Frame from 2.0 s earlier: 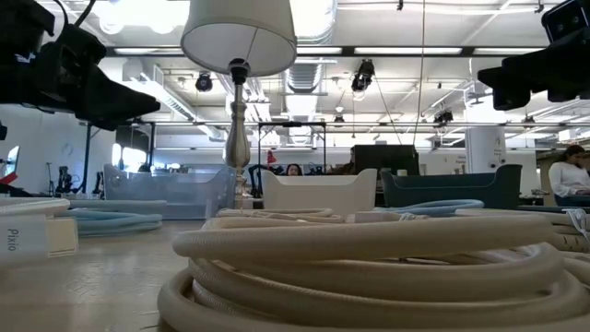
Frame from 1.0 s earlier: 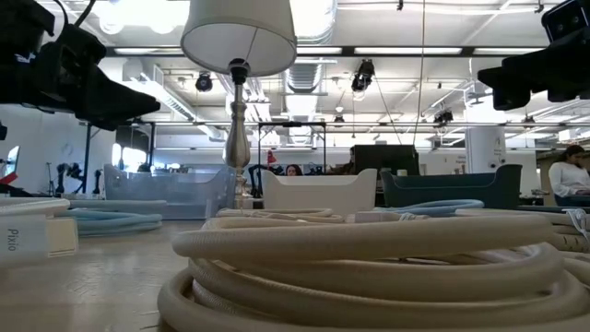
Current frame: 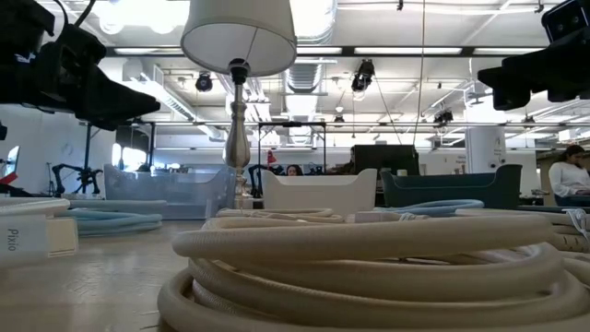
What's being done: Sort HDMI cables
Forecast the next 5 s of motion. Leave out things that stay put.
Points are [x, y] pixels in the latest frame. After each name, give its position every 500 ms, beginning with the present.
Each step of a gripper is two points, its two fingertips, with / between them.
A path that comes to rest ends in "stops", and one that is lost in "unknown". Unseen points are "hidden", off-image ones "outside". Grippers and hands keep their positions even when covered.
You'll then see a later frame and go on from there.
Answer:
robot's left gripper: [154, 116]/[150, 112] [154, 116]/[150, 112] [154, 116]/[150, 112] [154, 117]/[150, 111] [156, 118]/[155, 111] [170, 54]/[167, 44] [193, 73]/[191, 65] [203, 62]/[203, 54] [209, 43]/[208, 34] stops
robot's right gripper: [499, 68]/[479, 78] [499, 68]/[479, 78] [498, 69]/[479, 71] outside/[481, 16] [474, 26]/[464, 41] [426, 36]/[425, 49] [435, 136]/[442, 142] [447, 166]/[462, 165] [465, 200]/[488, 198] [462, 224]/[489, 222] [443, 212]/[469, 211]

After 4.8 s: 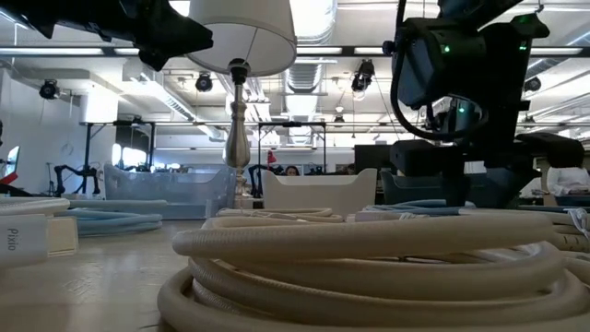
light blue coiled HDMI cable: [419, 210] [414, 210] [412, 210] [397, 182] [412, 140] [447, 142] [465, 163] [464, 166] [463, 169] stops
dark green bin: [452, 190] [452, 190] [452, 190] [452, 190] [452, 190] [457, 191] [462, 192] stops
robot's right gripper: [456, 222]/[483, 220] [432, 217]/[458, 219] [435, 226]/[453, 225] [426, 203]/[426, 203] [419, 109]/[420, 109] [456, 122]/[456, 122] [464, 141]/[467, 136] [455, 138]/[463, 126] [457, 142]/[465, 130] [458, 144]/[466, 133] [461, 146]/[464, 141]

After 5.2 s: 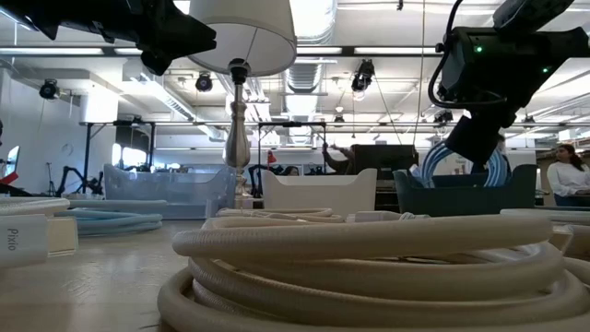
light blue coiled HDMI cable: [464, 172] [464, 173] [466, 179] [467, 188] [466, 194] stops
light blue coiled HDMI cable: [106, 219] [106, 219] [106, 219] [106, 219] [106, 219] [106, 219] [106, 219] [107, 219] [116, 218] [119, 220] [121, 219]
robot's left gripper: [213, 43]/[213, 34] [213, 43]/[213, 34] [213, 43]/[213, 34] [213, 44]/[213, 35] [213, 44]/[213, 35] [215, 68]/[214, 58] [159, 146]/[159, 140] [107, 201]/[105, 197] [114, 218]/[111, 218] [109, 218]/[102, 217] [122, 220]/[114, 220]
robot's right gripper: [461, 143]/[462, 142] [459, 147]/[464, 138] [448, 146]/[457, 136] [459, 164]/[466, 157] [376, 130]/[383, 134] [337, 121]/[341, 127] [329, 118]/[333, 124] [322, 105]/[325, 108] stops

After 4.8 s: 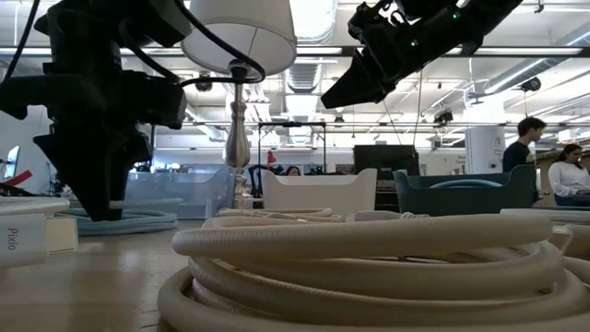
light blue coiled HDMI cable: [118, 219] [124, 219] [126, 219] [165, 195] [203, 171] [227, 155] [240, 144] [254, 133] [287, 130] [326, 128] [394, 94]
white bin: [319, 194] [319, 194] [319, 194] [319, 194] [319, 194] [319, 194] [319, 194] [319, 194] [323, 194] [329, 194] [333, 194]
robot's left gripper: [111, 221]/[101, 221] [123, 214]/[119, 214] [124, 206]/[118, 205] [118, 228]/[111, 229] [187, 176]/[184, 177] [238, 121]/[236, 121] [252, 105]/[251, 103] [247, 114]/[246, 113] [248, 116]/[246, 115] [251, 103]/[254, 108] [239, 90]/[244, 99]
robot's right gripper: [321, 103]/[324, 107] [322, 103]/[324, 107] [322, 103]/[324, 107] [322, 103]/[324, 107] [324, 85]/[317, 89] [295, 82]/[284, 77] [274, 141]/[266, 128] [279, 149]/[275, 142] [279, 147]/[279, 147] [313, 134]/[313, 133] [397, 85]/[397, 85]

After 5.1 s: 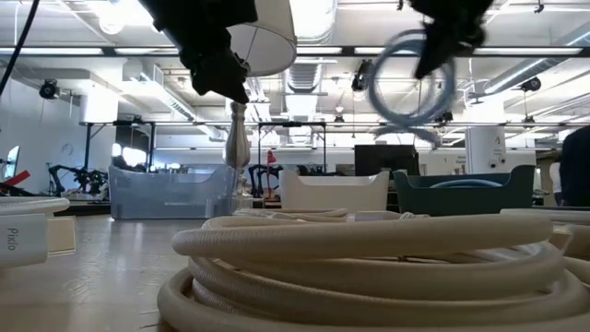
light blue coiled HDMI cable: [411, 83] [465, 134] [472, 148] [456, 159] [467, 172] stops
robot's left gripper: [239, 91]/[243, 99] [239, 92]/[243, 101] [240, 93]/[245, 101] [240, 93]/[245, 101] [240, 93]/[245, 101] [235, 124]/[230, 125] [75, 159]/[62, 155] outside outside outside [132, 105]/[131, 108]
robot's right gripper: [418, 80]/[418, 80] [474, 131]/[474, 131] [473, 149]/[474, 149] [479, 134]/[483, 135] [492, 129]/[496, 128] [489, 122]/[493, 120] [436, 105]/[442, 104] [381, 133]/[386, 131] [348, 154]/[351, 150] [354, 139]/[354, 137] [383, 115]/[382, 116]

